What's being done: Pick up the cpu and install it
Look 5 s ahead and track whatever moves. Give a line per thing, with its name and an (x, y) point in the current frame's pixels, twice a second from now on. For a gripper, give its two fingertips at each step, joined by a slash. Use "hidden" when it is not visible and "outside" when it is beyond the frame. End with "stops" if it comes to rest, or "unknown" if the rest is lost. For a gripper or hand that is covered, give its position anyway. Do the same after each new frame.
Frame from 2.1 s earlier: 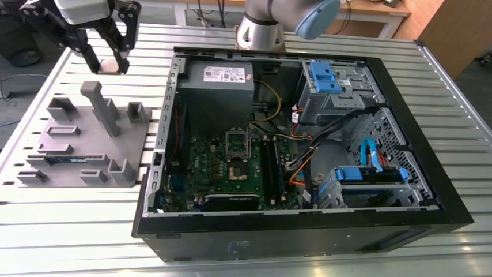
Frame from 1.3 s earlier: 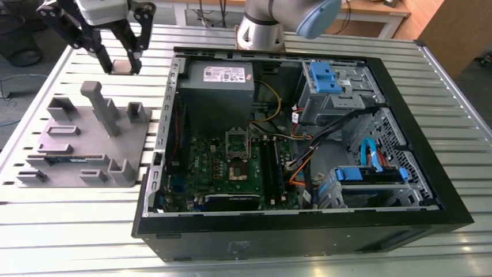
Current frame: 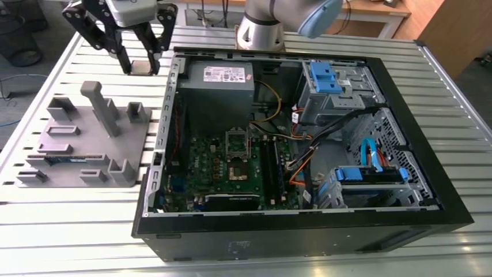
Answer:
square silver CPU: (141, 67) (149, 68) (157, 68) (166, 68) (176, 68) (187, 69) (197, 69) (208, 70) (218, 71) (229, 71) (233, 71)
gripper: (154, 76)/(130, 77) (162, 76)/(138, 77) (171, 76)/(146, 77) (179, 76)/(155, 77) (188, 76)/(165, 77) (199, 76)/(175, 77) (209, 76)/(185, 77) (219, 77)/(196, 77) (230, 77)/(207, 77) (240, 77)/(217, 77) (247, 77)/(224, 77)

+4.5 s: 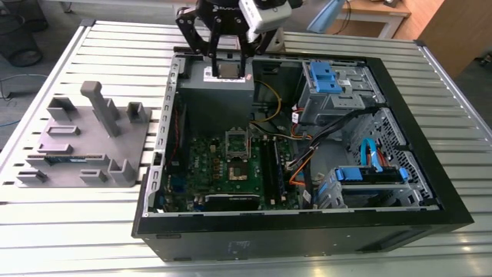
square silver CPU: (229, 71) (233, 71) (235, 72) (235, 73) (235, 76) (235, 79) (234, 82) (234, 86) (234, 90) (234, 94) (234, 98)
gripper: (240, 77)/(217, 77) (247, 77)/(224, 77) (247, 77)/(224, 77) (248, 78)/(224, 79) (247, 80)/(224, 81) (248, 83)/(224, 84) (248, 87)/(224, 87) (248, 91)/(225, 92) (248, 95)/(225, 96) (248, 100)/(225, 100) (248, 103)/(225, 104)

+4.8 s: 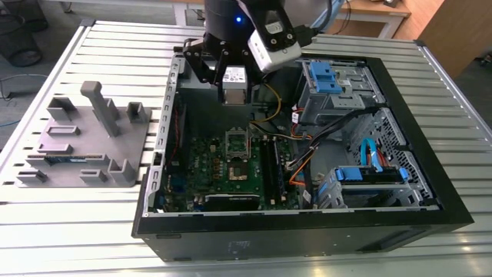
square silver CPU: (234, 97) (234, 100) (234, 103) (234, 107) (235, 110) (235, 113) (235, 115) (236, 118) (237, 121) (237, 124) (237, 126)
gripper: (248, 102)/(225, 102) (248, 105)/(225, 106) (248, 108)/(225, 109) (248, 112)/(225, 112) (248, 115)/(225, 116) (248, 118)/(225, 119) (248, 121)/(226, 122) (249, 123)/(227, 124) (250, 126)/(228, 127) (250, 129)/(229, 129) (251, 131)/(229, 132)

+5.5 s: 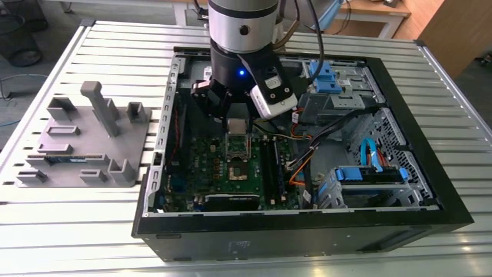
square silver CPU: (237, 127) (237, 128) (237, 129) (237, 132) (236, 135) (236, 138) (237, 141) (237, 144) (237, 147) (238, 150) (238, 152)
gripper: (251, 132)/(229, 133) (251, 132)/(229, 133) (250, 133)/(229, 134) (250, 136)/(229, 137) (250, 140)/(229, 141) (250, 144)/(229, 144) (250, 147)/(229, 148) (251, 150)/(230, 151) (251, 153)/(231, 154) (252, 155)/(232, 156) (252, 157)/(232, 158)

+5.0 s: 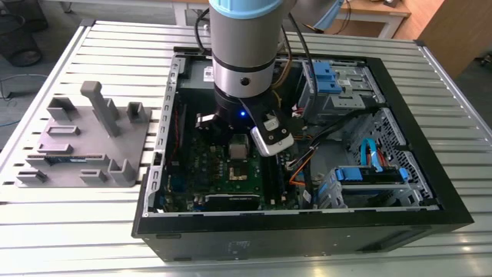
square silver CPU: (238, 152) (238, 153) (238, 155) (238, 156) (239, 157) (239, 159) (239, 160) (239, 160) stops
gripper: (252, 157)/(232, 158) (252, 159)/(232, 159) (252, 160)/(232, 161) (252, 162)/(232, 163) (253, 162)/(233, 163) (253, 164)/(233, 165) (253, 165)/(233, 166) stops

